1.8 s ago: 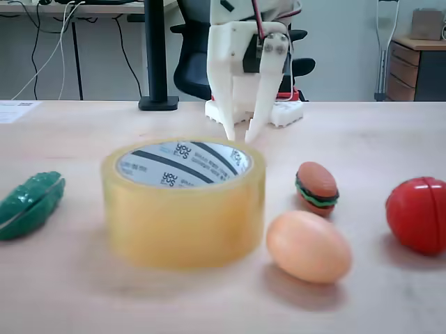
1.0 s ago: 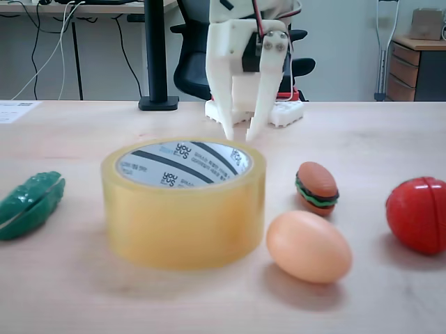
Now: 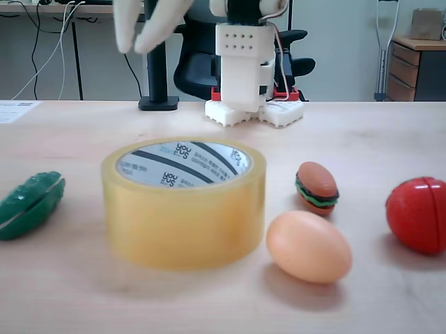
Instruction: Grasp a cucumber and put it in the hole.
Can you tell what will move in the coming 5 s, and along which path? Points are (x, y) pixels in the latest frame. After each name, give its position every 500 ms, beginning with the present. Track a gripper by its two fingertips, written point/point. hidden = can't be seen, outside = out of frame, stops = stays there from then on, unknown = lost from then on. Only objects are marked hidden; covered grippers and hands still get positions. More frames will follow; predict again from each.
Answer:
green toy cucumber: (26, 207) (26, 207) (26, 207) (26, 207) (26, 207) (26, 207) (26, 207) (25, 207) (28, 205) (29, 202) (17, 173)
roll of packing tape: (184, 202) (184, 202) (184, 202) (192, 203) (198, 203) stops
white robot gripper: (124, 52)/(139, 52) (82, 99)/(105, 104) (38, 143)/(82, 154) (6, 162)/(115, 171) (0, 173)/(98, 179) (0, 183)/(72, 194) (0, 193)/(65, 208) (0, 203)/(59, 222) (13, 205)/(61, 225) (22, 202)/(56, 218) (10, 176)/(43, 191)

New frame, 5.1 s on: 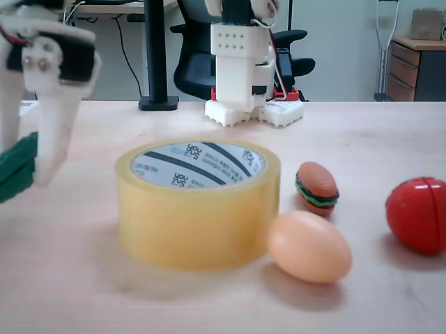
green toy cucumber: (14, 166) (8, 97) (113, 48) (174, 30) (206, 33) (219, 35) (220, 120) (207, 191) (199, 200) stops
white robot gripper: (7, 169)/(40, 184) (0, 101)/(29, 119) (102, 60)/(140, 69) (160, 44)/(201, 49) (189, 46)/(229, 50) (200, 47)/(241, 50) (198, 43)/(276, 20) (186, 40)/(298, 0) (165, 36)/(280, 21) (176, 50)/(261, 54) (197, 74)/(253, 80)

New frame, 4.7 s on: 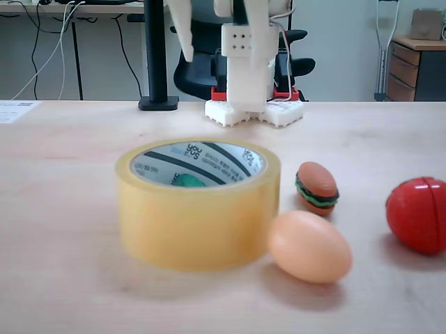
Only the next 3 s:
white robot gripper: (189, 61)/(256, 68) (202, 82)/(251, 88) (215, 104)/(245, 109) (216, 121)/(239, 124) (218, 137)/(232, 138) stops

